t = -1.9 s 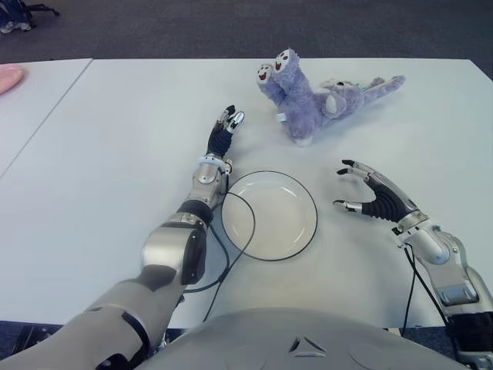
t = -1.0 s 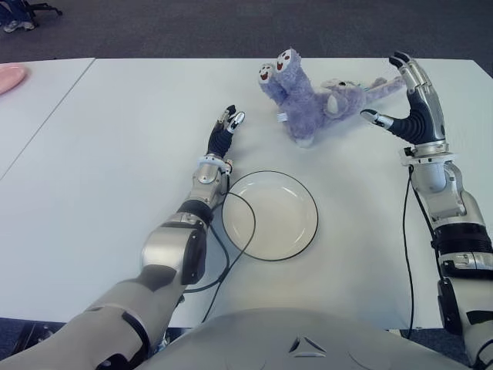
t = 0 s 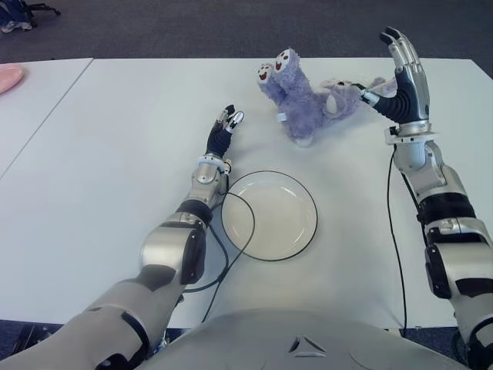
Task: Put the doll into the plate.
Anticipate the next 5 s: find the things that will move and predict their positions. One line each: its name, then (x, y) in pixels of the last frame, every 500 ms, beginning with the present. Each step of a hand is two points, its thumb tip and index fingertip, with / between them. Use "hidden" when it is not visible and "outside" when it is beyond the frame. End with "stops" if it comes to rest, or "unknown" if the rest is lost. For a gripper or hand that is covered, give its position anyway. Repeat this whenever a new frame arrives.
right robot hand: (352, 85)/(384, 29) (342, 74)/(371, 22) (332, 64)/(357, 14) (323, 45)/(341, 0) (313, 41)/(324, 0) (298, 42)/(305, 0) (274, 85)/(279, 38) (266, 100)/(269, 53) (271, 101)/(275, 56) (279, 101)/(283, 58) (286, 90)/(290, 47)

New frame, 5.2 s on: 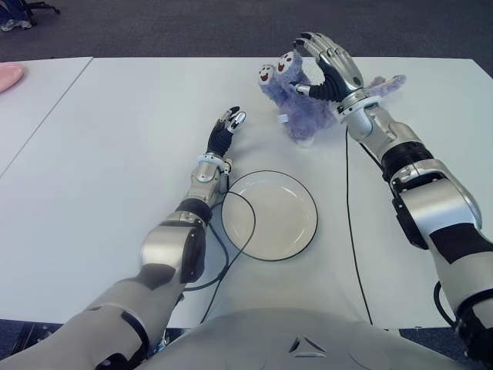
right robot hand: (290, 84)/(294, 42) (299, 80)/(308, 38) (304, 76)/(315, 37) (310, 72)/(321, 36) (303, 75)/(310, 41) (303, 73)/(310, 39) (292, 76)/(306, 35) (287, 82)/(300, 38) (285, 85)/(297, 40) (285, 86)/(296, 43) (283, 93)/(293, 53)

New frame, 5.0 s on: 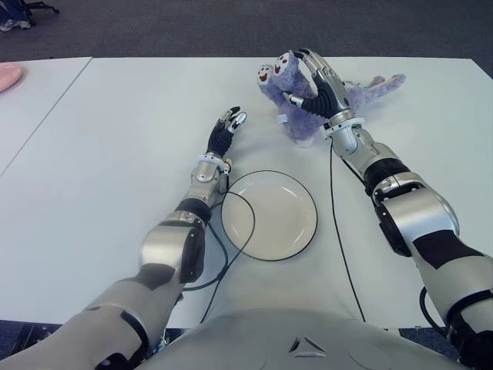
purple plush rabbit doll: (319, 101) (319, 101) (319, 101) (317, 102) (315, 104) (312, 107) (315, 107) (319, 105) (319, 93) (312, 82) (288, 88)
left robot hand: (244, 113)/(238, 108) (245, 113)/(239, 108) (245, 113)/(240, 109) (244, 113)/(240, 109) (244, 113)/(240, 109) (244, 114)/(240, 109) (244, 113)/(239, 108) (241, 112)/(234, 106) (237, 109)/(228, 104) stops
right robot hand: (283, 93)/(293, 53) (282, 96)/(295, 59) (283, 95)/(297, 59) (275, 101)/(291, 70) (280, 107)/(287, 86) (275, 114)/(287, 91) (281, 109)/(295, 85) (291, 97)/(308, 73) (291, 92)/(306, 63) (295, 94)/(294, 62) (280, 109)/(264, 78)

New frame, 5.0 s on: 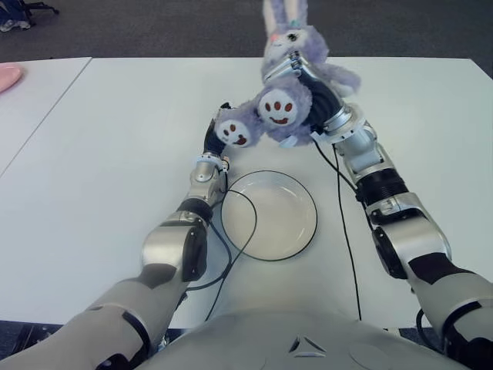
purple plush rabbit doll: (288, 88) (266, 103) (270, 149) (276, 170) (282, 181) (282, 182) (279, 180) (275, 173) (277, 156) (279, 143) (279, 143)
white plate with dark rim: (270, 216) (270, 216) (270, 216) (270, 216) (270, 216) (271, 216) (273, 215) (276, 206) (278, 189) (280, 175) (281, 174)
right robot hand: (280, 109)/(264, 78) (270, 123)/(246, 93) (277, 173)/(255, 144) (282, 198)/(259, 172) (289, 214)/(266, 186) (288, 222)/(265, 192) (281, 232)/(256, 196) (268, 239)/(241, 192) (266, 214)/(238, 163) (265, 191)/(236, 139) (267, 178)/(236, 134)

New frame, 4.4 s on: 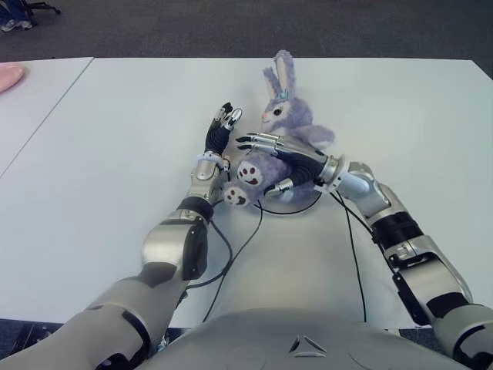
right robot hand: (265, 193)/(236, 140) (266, 181)/(236, 135) (268, 168)/(236, 131) (271, 127)/(235, 107) (289, 69)/(230, 75) (316, 0)/(219, 12) outside outside outside outside (332, 96)/(362, 79)

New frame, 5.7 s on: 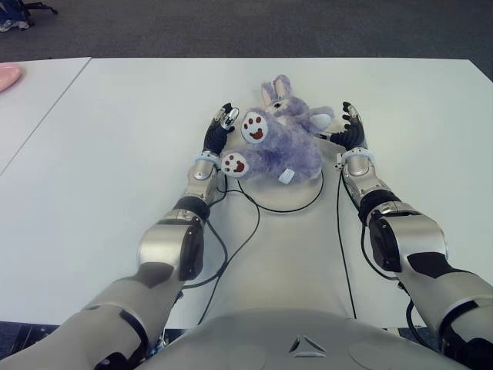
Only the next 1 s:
left robot hand: (236, 109)/(230, 104) (228, 110)/(217, 104) (224, 111)/(212, 104)
right robot hand: (317, 135)/(344, 103) (322, 133)/(351, 103) (324, 131)/(355, 106)

